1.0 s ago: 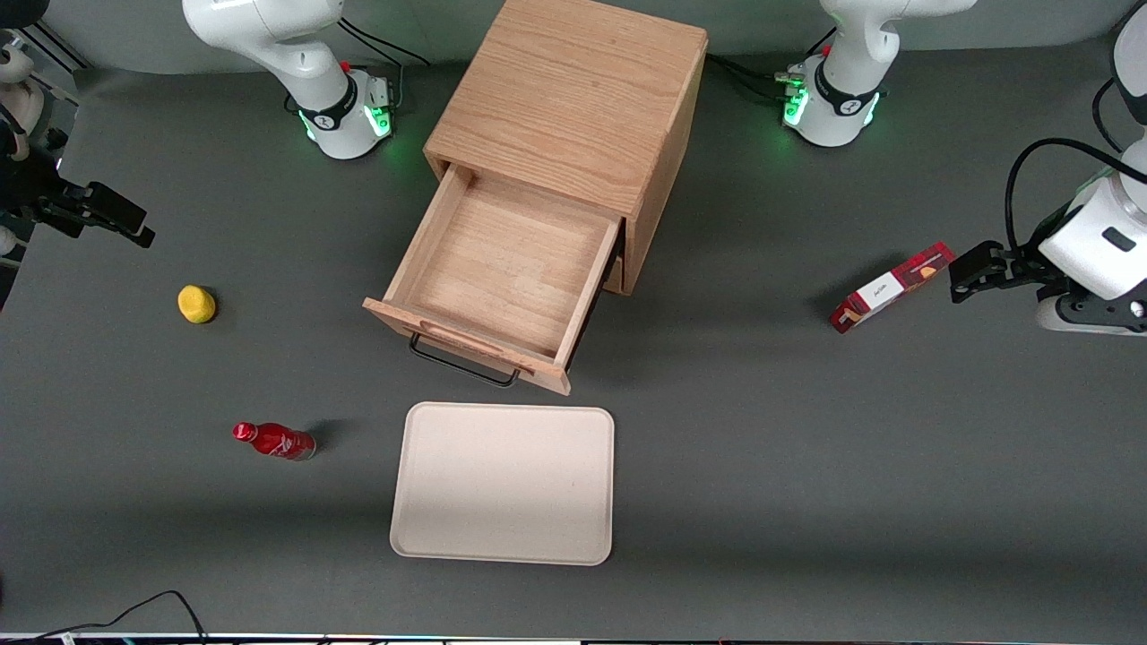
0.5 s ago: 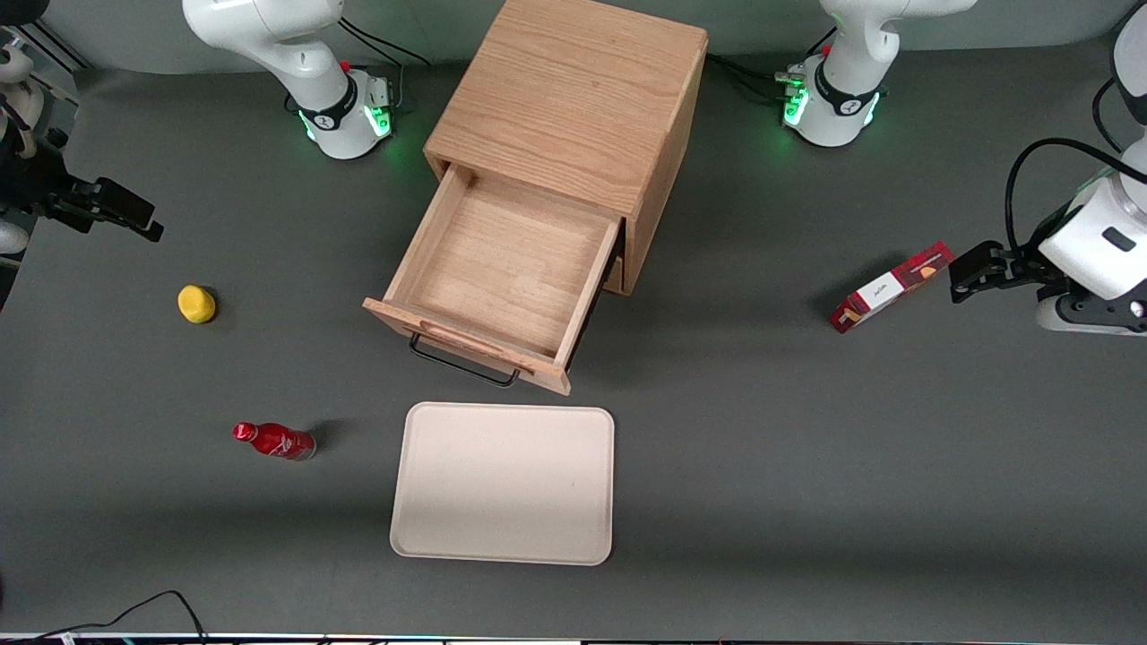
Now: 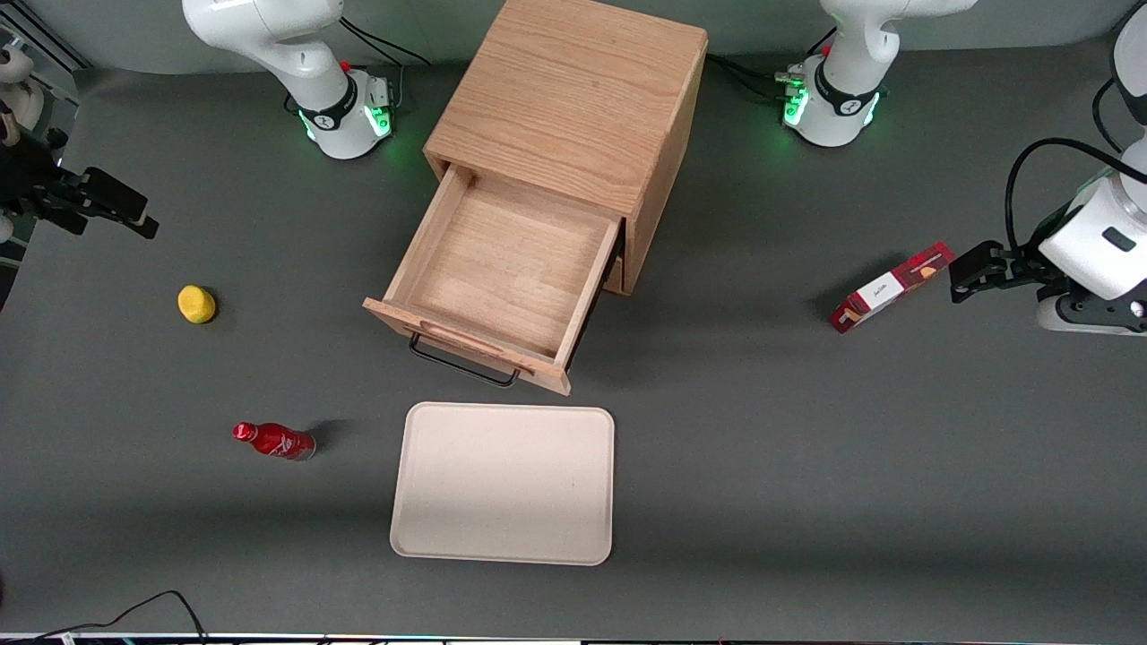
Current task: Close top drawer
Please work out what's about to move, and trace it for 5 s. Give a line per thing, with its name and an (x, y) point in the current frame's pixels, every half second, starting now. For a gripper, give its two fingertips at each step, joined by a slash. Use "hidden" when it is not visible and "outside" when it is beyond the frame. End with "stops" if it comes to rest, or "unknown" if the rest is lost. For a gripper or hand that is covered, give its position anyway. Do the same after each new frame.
gripper: (89, 230)/(155, 233) (241, 312)/(314, 288) (366, 350)/(411, 294) (399, 377)/(431, 316) (421, 396)/(447, 339) (430, 400)/(454, 346) (432, 401)/(456, 347) (428, 404)/(452, 350) (429, 407)/(454, 352) (437, 414)/(463, 360) (441, 413)/(467, 360)

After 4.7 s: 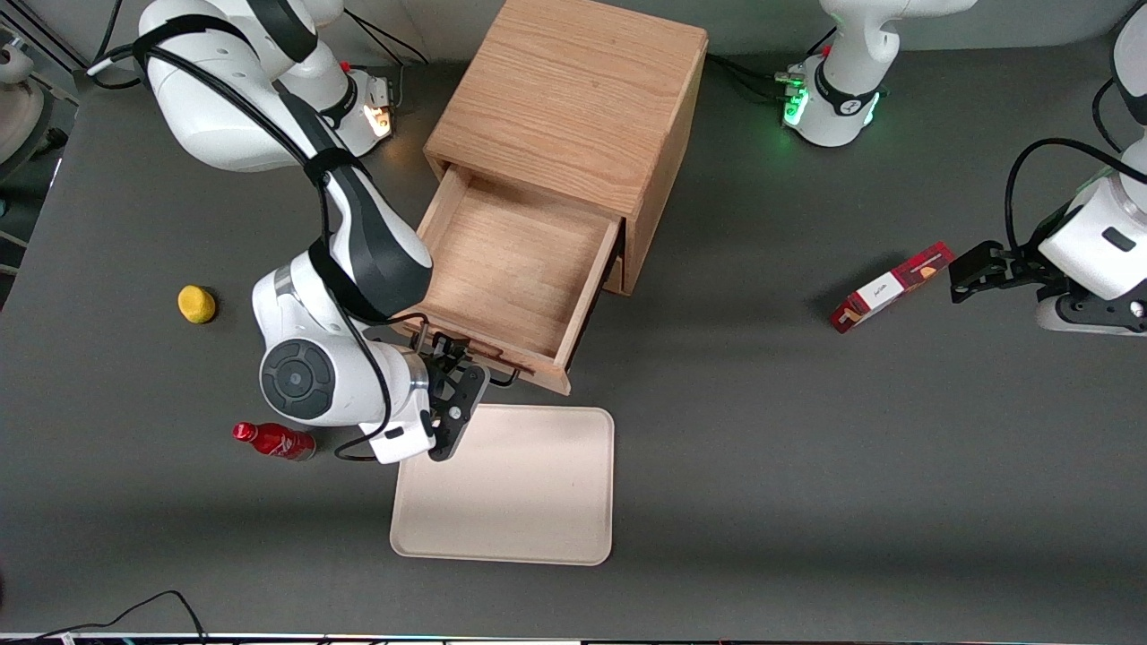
wooden top drawer: (502, 274) (503, 270) (505, 267) (510, 254) (519, 233) (528, 211) (537, 190) (545, 172) (548, 163) (552, 155) (552, 154)
gripper: (441, 413)/(467, 360) (441, 413)/(466, 360) (447, 410)/(471, 359) (463, 392)/(486, 340) (471, 361)/(492, 310) (485, 330)/(504, 279) (501, 313)/(521, 261) (511, 294)/(531, 243) (514, 275)/(533, 226) (515, 268)/(536, 218) (517, 265)/(538, 213)

